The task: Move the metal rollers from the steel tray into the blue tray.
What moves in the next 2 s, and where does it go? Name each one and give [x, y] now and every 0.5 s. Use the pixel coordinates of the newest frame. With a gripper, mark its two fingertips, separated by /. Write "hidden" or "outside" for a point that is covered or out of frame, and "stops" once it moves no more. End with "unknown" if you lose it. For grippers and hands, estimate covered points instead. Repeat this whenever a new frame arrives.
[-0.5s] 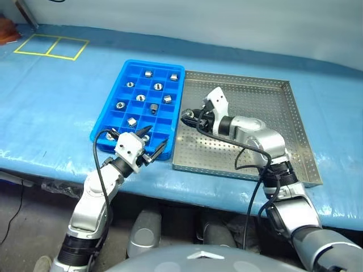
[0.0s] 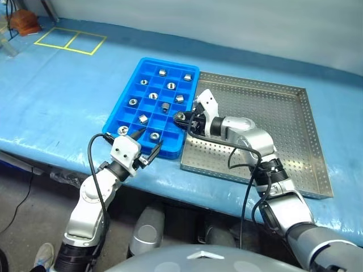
metal roller: [180, 117] hidden [186, 126] [171, 125] hidden
left gripper: [146, 128]/[163, 141] [146, 127]/[163, 139] [154, 116]/[172, 130] [159, 109]/[179, 125] [159, 109]/[180, 125]
right gripper: [173, 121]/[176, 114] [181, 121]/[192, 111] [194, 111]/[211, 101] [209, 118]/[231, 108] [211, 120]/[233, 111]

